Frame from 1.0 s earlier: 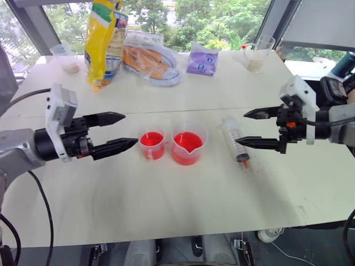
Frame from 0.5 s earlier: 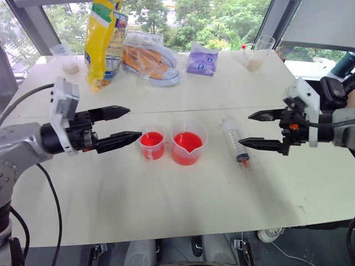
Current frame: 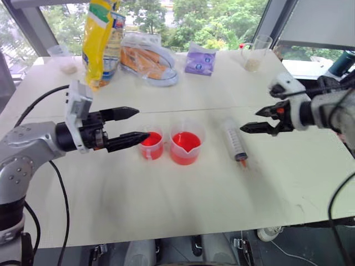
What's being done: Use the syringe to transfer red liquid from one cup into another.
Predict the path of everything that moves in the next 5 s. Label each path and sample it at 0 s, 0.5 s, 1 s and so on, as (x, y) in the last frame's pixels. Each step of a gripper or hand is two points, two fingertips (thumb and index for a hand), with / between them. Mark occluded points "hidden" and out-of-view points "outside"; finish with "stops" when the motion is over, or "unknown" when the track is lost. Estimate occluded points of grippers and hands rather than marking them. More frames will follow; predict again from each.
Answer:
clear plastic syringe with orange tip: (235, 141) (235, 141) (233, 131) (227, 106) (204, 74) (191, 121) (190, 124) (189, 126) (189, 128) (188, 125) (187, 122)
left gripper: (140, 111)/(150, 135) (143, 112)/(155, 136) (142, 108)/(155, 131) (137, 92)/(150, 115) (151, 79)/(161, 103) (164, 78)/(172, 102) (174, 86)/(181, 103) (181, 93)/(186, 103) (187, 99)/(190, 104) (186, 94)/(189, 99) (184, 89)/(188, 94)
right gripper: (255, 114)/(240, 129) (235, 131)/(224, 139) (228, 125)/(220, 129) (219, 100)/(211, 105) (209, 59)/(191, 68) (193, 109)/(179, 120) (192, 112)/(178, 123) (191, 115)/(178, 126) stops
hand on the right: outside (347, 136)/(342, 139) (345, 138)/(353, 144) outside (347, 140)/(353, 146) stops

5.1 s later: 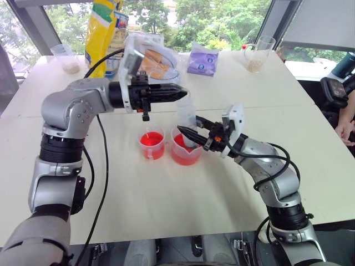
clear plastic syringe with orange tip: (187, 122) (185, 117) (182, 101) (166, 83) (143, 87) (142, 99) (143, 99) (144, 100) (145, 100) (150, 91) (168, 90)
left gripper: (184, 88)/(187, 93) (180, 84)/(186, 95) (157, 73)/(167, 92) (126, 56)/(136, 73) (121, 45)/(132, 62) (132, 49)/(140, 61) (136, 57)/(141, 63) (138, 63)/(142, 69) (139, 68)/(144, 75) (129, 74)/(140, 89) (121, 85)/(134, 104)
right gripper: (190, 115)/(177, 126) (188, 112)/(175, 124) (185, 98)/(171, 110) (169, 78)/(154, 91) (145, 79)/(130, 93) (143, 92)/(129, 105) (143, 91)/(129, 105) (144, 90)/(130, 103) (145, 89)/(131, 102) (152, 79)/(137, 92) (169, 78)/(155, 88)

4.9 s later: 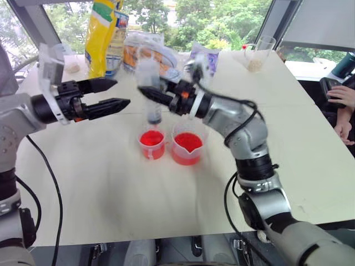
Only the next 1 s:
clear plastic syringe with orange tip: (150, 88) (239, 96) (241, 142)
left gripper: (118, 82)/(131, 101) (134, 96)/(145, 117) (143, 100)/(154, 122)
right gripper: (153, 76)/(138, 88) (234, 87)/(227, 89) (233, 134)/(226, 137)
hand on the left: (340, 86)/(331, 88) outside (336, 76)/(325, 83)

